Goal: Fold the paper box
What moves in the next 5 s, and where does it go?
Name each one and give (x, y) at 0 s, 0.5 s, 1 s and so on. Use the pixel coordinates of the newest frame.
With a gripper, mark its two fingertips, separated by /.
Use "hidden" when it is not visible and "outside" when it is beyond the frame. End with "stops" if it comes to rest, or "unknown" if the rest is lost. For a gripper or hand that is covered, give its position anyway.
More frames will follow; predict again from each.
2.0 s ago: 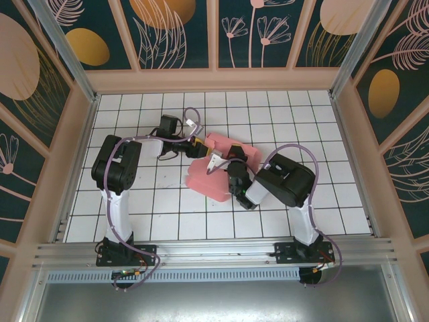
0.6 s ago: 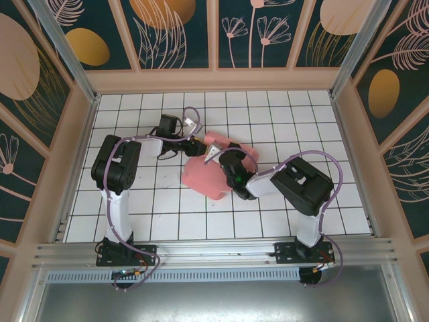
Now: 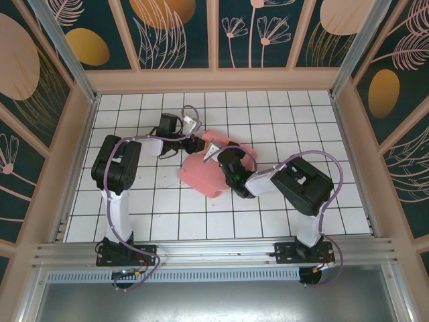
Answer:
pink paper box: (217, 162) (216, 162) (216, 162) (216, 162) (215, 162) (214, 162) (211, 162) (206, 162) stops
robot's right gripper: (231, 143)/(231, 143) (222, 147)/(227, 141) (218, 141)/(229, 132) (232, 113)/(245, 111) (221, 139)/(229, 141) (219, 139)/(226, 141) (218, 140)/(225, 141) (213, 141)/(220, 143) (213, 140)/(219, 141) stops

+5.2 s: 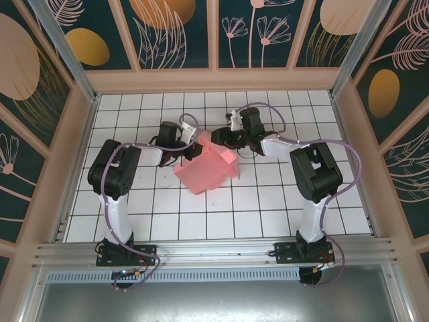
pink paper box: (207, 163) (210, 169) (212, 174) (212, 174) (212, 174) (212, 174) (212, 173) (215, 165) (217, 155) (217, 143) (217, 131)
robot's left gripper: (203, 148)/(203, 148) (202, 151)/(204, 152) (204, 154)/(206, 155) (203, 152)/(208, 156) (207, 149)/(210, 151) (207, 150)/(212, 153) (210, 152)/(210, 153) (207, 152)/(208, 152) (205, 135)/(205, 135) (206, 123)/(207, 123) (207, 123)/(208, 123)
robot's right gripper: (210, 139)/(216, 141) (207, 140)/(213, 142) (207, 142)/(213, 145) (208, 144)/(213, 146) (208, 144)/(213, 146) (209, 143)/(214, 146) (209, 143)/(214, 145) (221, 139)/(229, 143) (259, 136)/(266, 142) (243, 138)/(248, 143) (235, 128)/(239, 132)

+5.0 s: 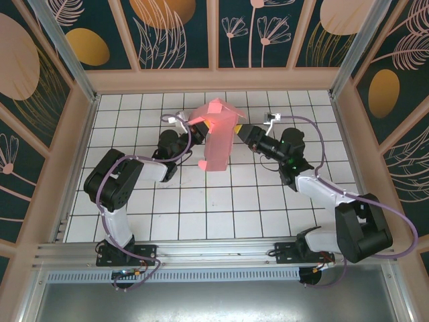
pink paper box: (217, 131) (218, 130) (217, 132) (217, 133) (217, 133) (218, 134) (217, 133) (215, 132) (209, 133) stops
robot's left gripper: (207, 123)/(208, 123) (206, 123)/(207, 123) (207, 123)/(207, 123) (207, 123)/(207, 123) (207, 124)/(207, 123) (206, 126)/(206, 125) (206, 127)/(206, 126) (202, 126)/(202, 126) (190, 128)/(191, 127) (185, 128)/(186, 128) (184, 128)/(185, 128)
robot's right gripper: (235, 128)/(238, 132) (239, 123)/(242, 127) (238, 122)/(241, 126) (233, 124)/(236, 127) (233, 123)/(235, 125) (234, 126)/(234, 126) (235, 127)/(235, 127) (239, 119)/(247, 122) (209, 104)/(220, 103) (198, 105)/(207, 105) (202, 106)/(206, 107)

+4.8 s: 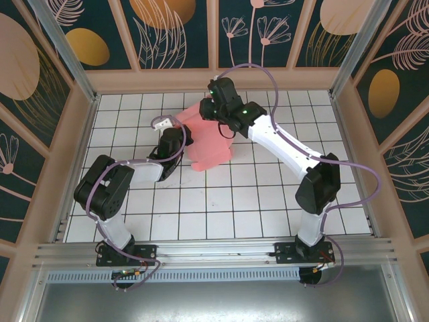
pink paper box: (207, 135) (207, 135) (207, 135) (208, 134) (210, 133) (211, 132) (212, 132) (213, 131) stops
robot's left gripper: (185, 128)/(185, 128) (184, 129)/(185, 129) (184, 129)/(185, 129) (185, 130)/(186, 129) (189, 128)/(190, 128) (191, 129)/(192, 129) (192, 129)/(192, 129) (193, 126)/(194, 126) stops
robot's right gripper: (204, 107)/(209, 107) (201, 107)/(203, 107) (199, 108)/(204, 108) (207, 106)/(218, 106) (207, 121)/(214, 119) (203, 120)/(206, 120) (212, 114)/(215, 113) (222, 105)/(230, 104) (220, 115)/(243, 102) (216, 114)/(237, 98) (221, 106)/(238, 96)

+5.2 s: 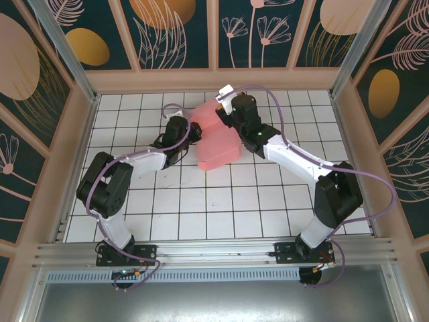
robot's left gripper: (197, 127)/(197, 127) (198, 128)/(198, 128) (198, 128)/(199, 128) (203, 129)/(204, 129) (206, 129)/(206, 129) stops
robot's right gripper: (223, 106)/(237, 96) (225, 106)/(236, 99) (237, 101)/(256, 92) (244, 103)/(254, 99) (234, 113)/(239, 110) (226, 122)/(230, 119) (221, 128)/(223, 125) (226, 125)/(232, 118) (231, 122)/(240, 114) (226, 124)/(231, 119) (227, 120)/(232, 116)

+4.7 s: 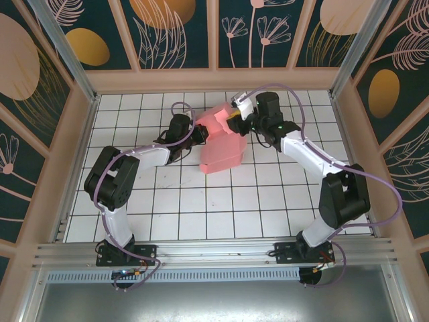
pink paper box: (221, 137) (221, 137) (222, 137) (221, 137) (221, 137) (221, 138) (220, 138) (216, 138) (199, 160) (188, 174) (188, 175)
robot's left gripper: (206, 131)/(206, 131) (205, 132)/(206, 132) (205, 133)/(206, 133) (205, 133)/(206, 132) (205, 132)/(206, 132) (205, 133)/(205, 133) (207, 132)/(207, 132) (206, 129)/(206, 129) (183, 150)/(183, 150) (173, 170)/(173, 171) (175, 157)/(184, 161)
robot's right gripper: (228, 120)/(232, 116) (229, 119)/(234, 115) (231, 116)/(235, 113) (231, 113)/(235, 111) (233, 111)/(233, 110) (230, 113)/(234, 110) (218, 113)/(236, 104) (231, 115)/(250, 108) (240, 121)/(258, 114) (241, 124)/(259, 117) (240, 124)/(258, 118)

